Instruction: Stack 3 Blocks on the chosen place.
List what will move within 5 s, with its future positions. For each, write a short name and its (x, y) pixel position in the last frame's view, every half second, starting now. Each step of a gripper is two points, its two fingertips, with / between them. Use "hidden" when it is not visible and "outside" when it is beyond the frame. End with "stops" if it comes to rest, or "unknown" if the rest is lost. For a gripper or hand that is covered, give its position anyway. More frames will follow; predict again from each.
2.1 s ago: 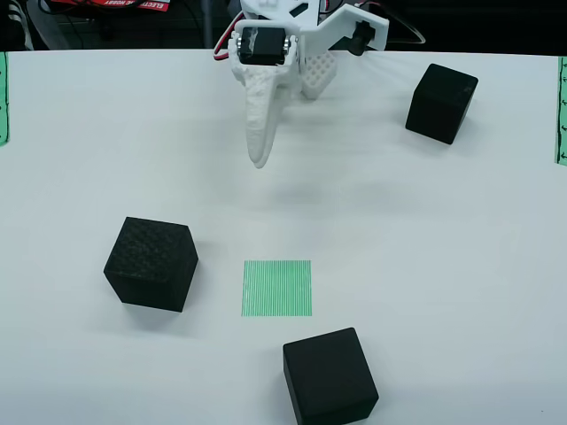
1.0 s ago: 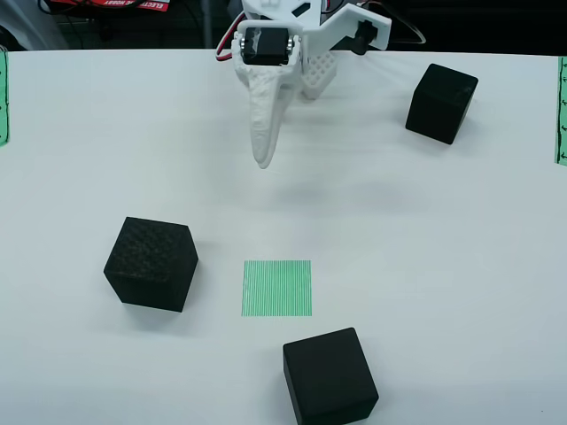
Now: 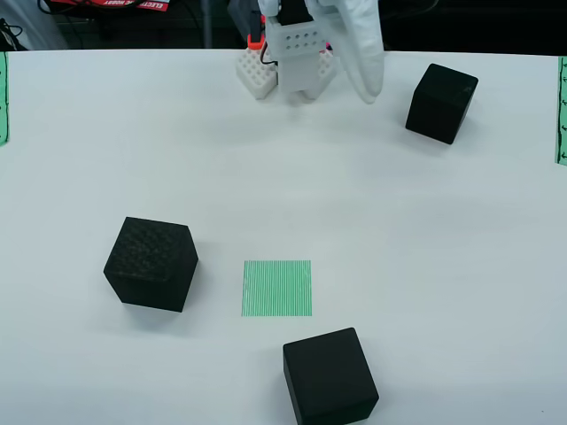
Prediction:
black cube: (441, 104) (441, 104) (441, 104) (441, 104) (441, 104) (441, 104) (441, 104) (441, 104) (441, 111) (444, 137) (375, 194)
white robot gripper: (369, 102)/(374, 94) (395, 111)/(416, 110) (420, 115)/(457, 117) (437, 96)/(494, 93) (431, 83)/(497, 73) (423, 87)/(479, 66) (423, 94)/(474, 62) (421, 105)/(464, 67) (421, 123)/(465, 86) (418, 145)/(474, 121) (346, 187)/(411, 200)

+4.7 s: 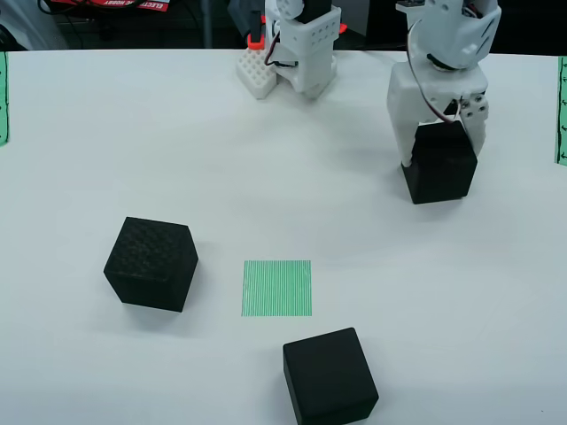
black cube: (439, 162) (331, 215) (285, 236) (281, 248) (276, 260) (273, 269) stops
white robot gripper: (408, 166)/(475, 156) (306, 202)/(369, 229) (270, 212)/(305, 257) (271, 224)/(293, 273) (271, 236)/(281, 289) (271, 243)/(272, 301) (279, 233)/(284, 290) (296, 252)/(307, 307) (307, 306)/(317, 370) (314, 342)/(325, 411) (330, 351)/(348, 416)

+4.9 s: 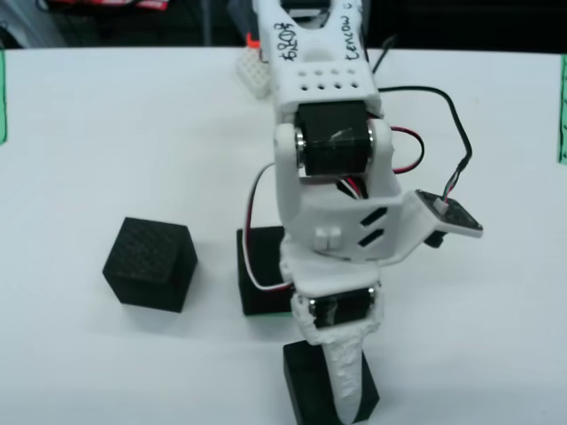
black cube: (330, 379) (332, 359) (334, 340) (316, 271) (284, 213) (262, 213) (261, 218) (260, 223) stops
white robot gripper: (330, 356)/(347, 422) (328, 332)/(351, 393) (326, 308)/(354, 364) (307, 236)/(336, 282) (276, 181)/(301, 220) (251, 178)/(268, 219) (242, 166)/(256, 205) (232, 155)/(245, 192) (208, 160)/(211, 200) (161, 191)/(144, 241) (129, 220)/(98, 277)

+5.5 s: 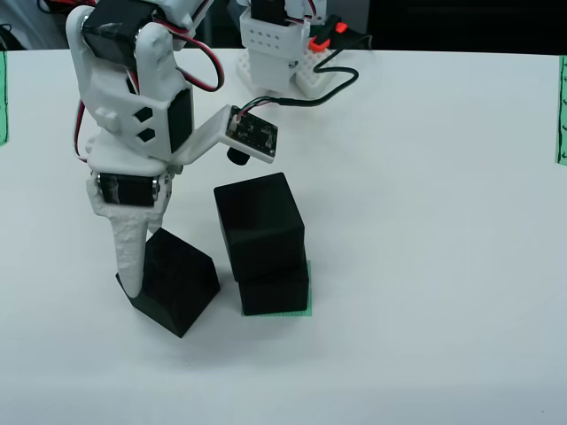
textured black cube: (169, 282) (170, 282) (170, 282) (170, 282) (166, 287) (162, 284) (155, 240) (154, 167) (294, 127) (288, 143) (276, 152)
white robot gripper: (154, 239)/(133, 297) (152, 212)/(121, 272) (167, 222)/(120, 276) (175, 235)/(120, 287) (171, 244)/(118, 294) (169, 242)/(119, 289) (171, 197)/(122, 232) (174, 124)/(120, 132) (287, 84)/(279, 82) (274, 100)/(283, 109) (259, 108)/(275, 124)

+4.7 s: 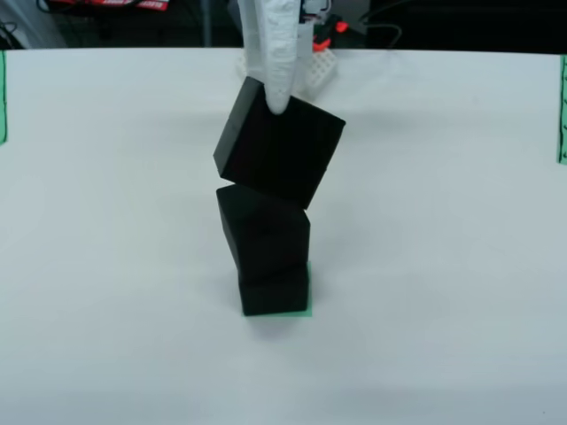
textured black cube: (278, 144) (275, 157) (267, 162) (260, 168) (274, 168) (283, 168) (271, 169) (273, 172) (286, 175) (278, 173) (308, 184)
white robot gripper: (261, 102)/(277, 112) (258, 112)/(274, 131) (255, 118)/(263, 139) (252, 124)/(252, 146) (266, 123)/(265, 142) (276, 122)/(271, 140) (272, 123)/(255, 143) (273, 125)/(256, 147) (283, 128)/(270, 153) (278, 127)/(260, 151) (275, 129)/(255, 153)

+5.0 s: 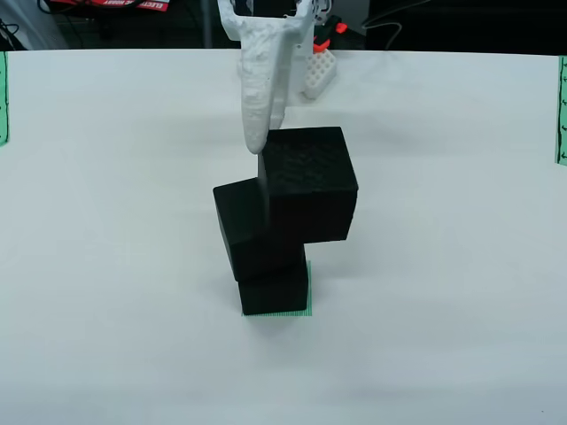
textured black cube: (308, 184) (376, 182) (415, 175) (415, 175) (415, 175) (415, 175) (415, 175) (415, 175) (415, 175) (418, 174) (421, 177)
white robot gripper: (275, 129)/(255, 153) (285, 133)/(271, 156) (313, 134)/(322, 157) (390, 128)/(458, 143) (377, 126)/(450, 133) (400, 127)/(475, 124) (411, 132)/(488, 121) (378, 153)/(458, 138) (390, 169)/(469, 148) (387, 180)/(463, 158) (389, 184)/(456, 166)

